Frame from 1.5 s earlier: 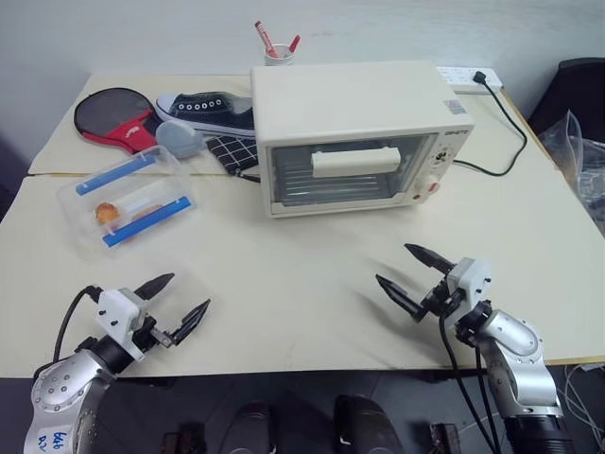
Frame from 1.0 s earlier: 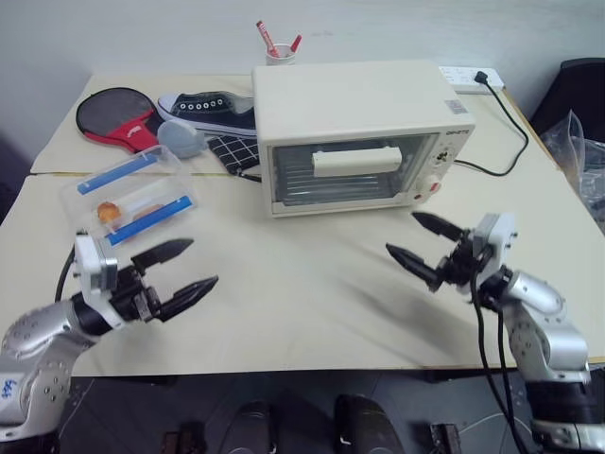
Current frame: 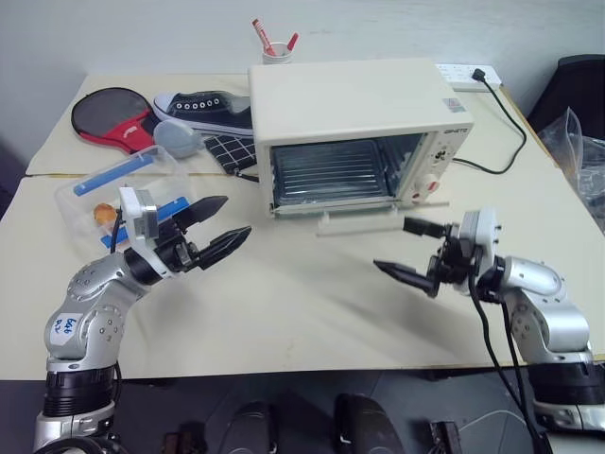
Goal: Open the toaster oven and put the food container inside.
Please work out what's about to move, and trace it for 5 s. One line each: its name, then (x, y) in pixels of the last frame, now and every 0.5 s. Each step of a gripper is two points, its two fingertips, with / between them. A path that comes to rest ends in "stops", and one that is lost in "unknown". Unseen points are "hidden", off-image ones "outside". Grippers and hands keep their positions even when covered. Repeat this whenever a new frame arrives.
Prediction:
glass toaster oven door with white handle: (354, 210) (351, 223) (347, 236) (345, 246) (345, 246) (345, 246) (338, 247) (341, 247) (343, 246) (346, 246) (352, 246)
clear food container with blue clips: (128, 200) (128, 200) (128, 200) (128, 200) (128, 200) (128, 200) (115, 202) (142, 222) (175, 246) (246, 261) (316, 230)
left gripper: (229, 197)/(251, 227) (251, 214)/(268, 238) (274, 232)/(285, 250) (269, 245)/(281, 263) (46, 283)/(88, 289) (42, 210)/(45, 218) (95, 206)/(96, 211) (114, 220)/(115, 224) (139, 228)/(139, 232) (205, 234)/(205, 238) (262, 219)/(262, 222)
right gripper: (397, 222)/(373, 261) (417, 234)/(390, 272) (436, 246)/(406, 282) (435, 245)/(405, 283) (365, 232)/(345, 280) (367, 217)/(342, 268) (389, 234)/(363, 282) (405, 241)/(378, 289) (419, 251)/(392, 296) (436, 261)/(406, 305) (450, 266)/(414, 306)

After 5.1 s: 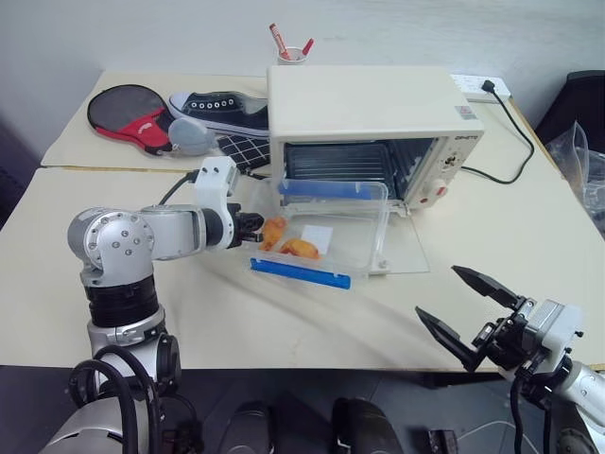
clear food container with blue clips: (317, 231) (326, 241) (336, 251) (341, 257) (341, 257) (353, 245) (368, 229) (377, 219) (374, 218) (359, 212) (352, 208)
left gripper: (264, 219)/(264, 223) (279, 219)/(279, 223) (295, 219)/(295, 223) (291, 212)/(293, 220) (237, 219)/(247, 236) (268, 241)/(271, 250) (299, 245)/(301, 250) (319, 250)/(319, 253) (325, 262)/(326, 265) (328, 266)/(329, 269) (329, 259)/(329, 262)
right gripper: (452, 267)/(415, 306) (454, 265)/(416, 304) (456, 264)/(416, 302) (450, 271)/(416, 304) (412, 343)/(408, 357) (395, 324)/(394, 329) (391, 282)/(390, 286) (398, 254)/(397, 258) (425, 233)/(424, 237) (426, 216)/(425, 220) (423, 238)/(422, 241)

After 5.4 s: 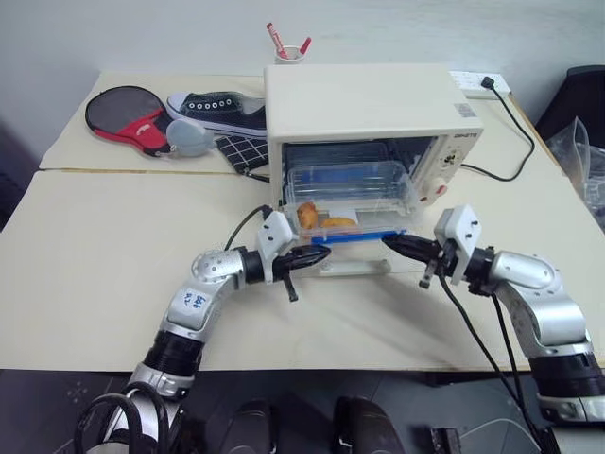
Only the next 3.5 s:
glass toaster oven door with white handle: (352, 246) (349, 244) (345, 242) (344, 242) (343, 242) (340, 237) (341, 174) (347, 170)
clear food container with blue clips: (351, 201) (345, 172) (340, 164) (339, 164) (335, 165) (332, 165) (332, 165) (337, 165)
left gripper: (331, 249)/(331, 252) (326, 201)/(328, 204) (293, 202)/(298, 215) (245, 225)/(255, 254) (217, 241)/(230, 282) (219, 235)/(234, 277) (217, 225)/(236, 265) (199, 259)/(217, 298)
right gripper: (382, 236)/(381, 239) (377, 199)/(376, 201) (392, 205)/(387, 216) (419, 234)/(407, 257) (423, 253)/(412, 277) (406, 257)/(406, 261) (416, 182)/(414, 186) (420, 253)/(408, 288)

